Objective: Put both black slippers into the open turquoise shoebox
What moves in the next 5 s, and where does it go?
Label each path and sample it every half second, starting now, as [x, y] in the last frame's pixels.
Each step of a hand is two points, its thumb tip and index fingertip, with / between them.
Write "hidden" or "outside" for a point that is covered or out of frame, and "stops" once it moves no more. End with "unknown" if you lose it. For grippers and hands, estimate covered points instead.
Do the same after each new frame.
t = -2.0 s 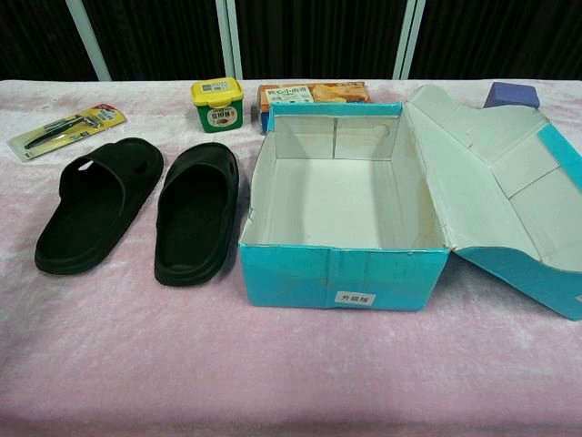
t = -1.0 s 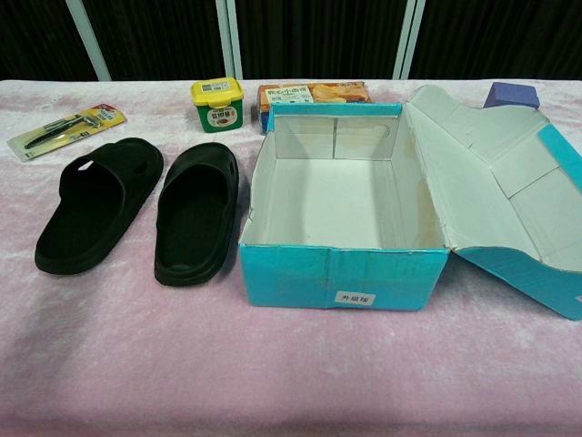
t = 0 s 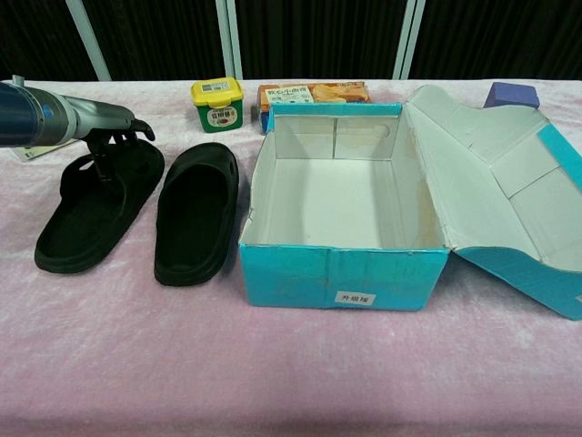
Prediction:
black slipper: [99, 206] [99, 200] [124, 167] [198, 111] [294, 101] [355, 118] [375, 141] [386, 149] [362, 162] [371, 169] [372, 171]
five-fingered robot hand: [115, 189]/[153, 138] [110, 163]/[149, 137] [126, 121]/[161, 102] [196, 70]/[225, 43] [286, 54]/[310, 33] [342, 68]/[362, 56] [362, 94]/[381, 84] [371, 104]/[381, 87] [375, 120]/[384, 73] [389, 137]/[393, 88] [392, 139]/[389, 84]

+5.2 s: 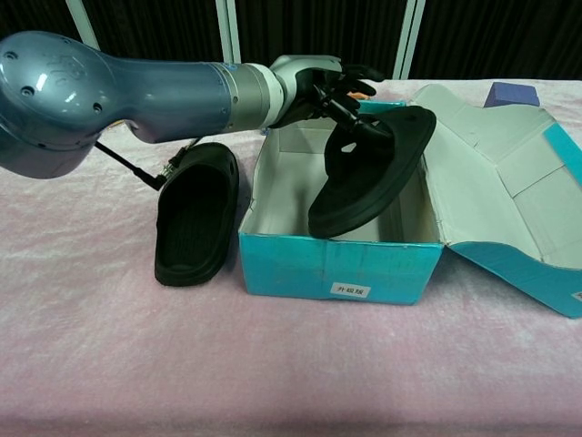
turquoise shoebox: [404, 197] [404, 197] [404, 197] [404, 197] [404, 196] [404, 193] [404, 184] stops
five-fingered robot hand: [391, 136]/[383, 78] [362, 130]/[372, 47] [341, 135]/[376, 37] [353, 178]/[403, 89] [373, 216]/[433, 117] [377, 211]/[421, 116] [385, 214]/[420, 126] [390, 217]/[430, 126] [345, 187]/[389, 81] [228, 160]/[260, 79] [210, 173]/[234, 112]

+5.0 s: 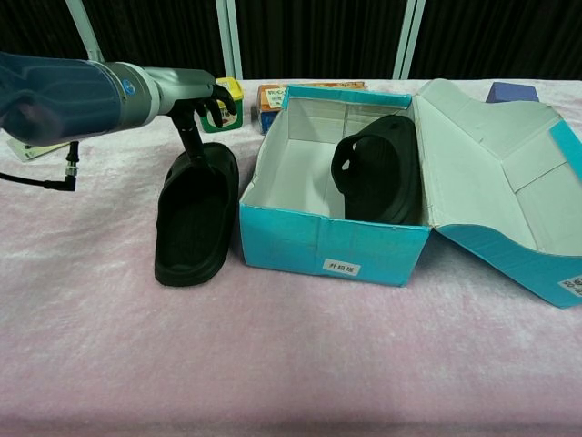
black slipper: [196, 214] [196, 214] [202, 223] [205, 179] [315, 115] [325, 97] [330, 117] [339, 143] [337, 162] [333, 168] [332, 168]
five-fingered robot hand: [210, 173]/[234, 112] [197, 188]/[216, 134] [206, 174]/[221, 148] [195, 125]/[214, 100] [307, 56]/[322, 38] [313, 39]/[326, 18] [321, 63]/[337, 34] [331, 92]/[349, 60] [326, 121]/[341, 87] [321, 127]/[328, 80] [326, 99]/[322, 56]

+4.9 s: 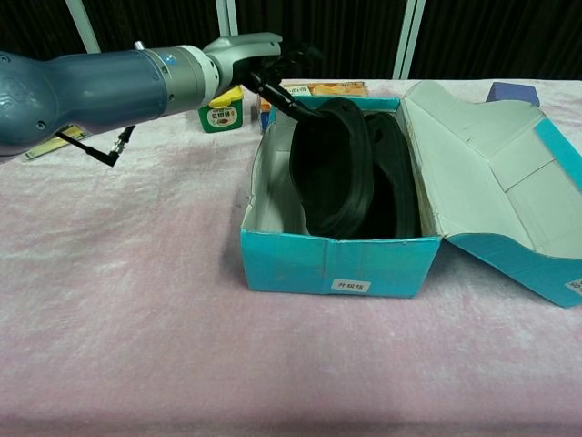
black slipper: [377, 180] [377, 180] [378, 181] [382, 182] [382, 184] [373, 181] [370, 179] [370, 179] [370, 179] [368, 179] [360, 177]
black slipper: [332, 168] [332, 168] [335, 172] [338, 174] [334, 186] [323, 181] [321, 178] [321, 178] [321, 178] [318, 178] [307, 177]
five-fingered robot hand: [323, 117]/[321, 57] [339, 25]/[326, 48] [380, 85]/[348, 84] [385, 89]/[351, 89] [371, 131]/[335, 126] [357, 132]/[323, 122] [393, 112]/[363, 102] [423, 207]/[394, 180] [421, 220]/[396, 185] [404, 214]/[383, 182] [383, 230]/[362, 201]

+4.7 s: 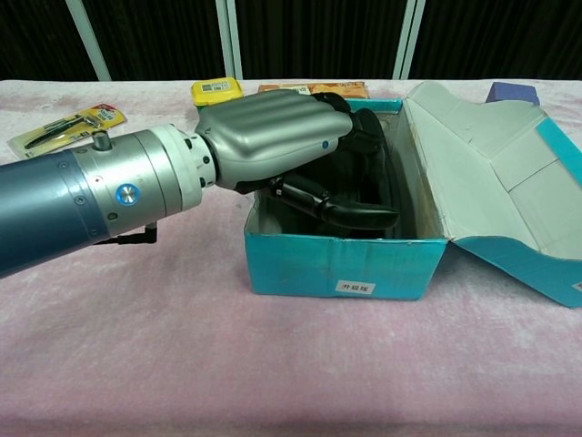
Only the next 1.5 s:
black slipper: [315, 178] [302, 177] stops
five-fingered robot hand: [397, 218]/[377, 188] [374, 239]/[351, 209] [236, 164]/[180, 103] [125, 104]/[44, 18]

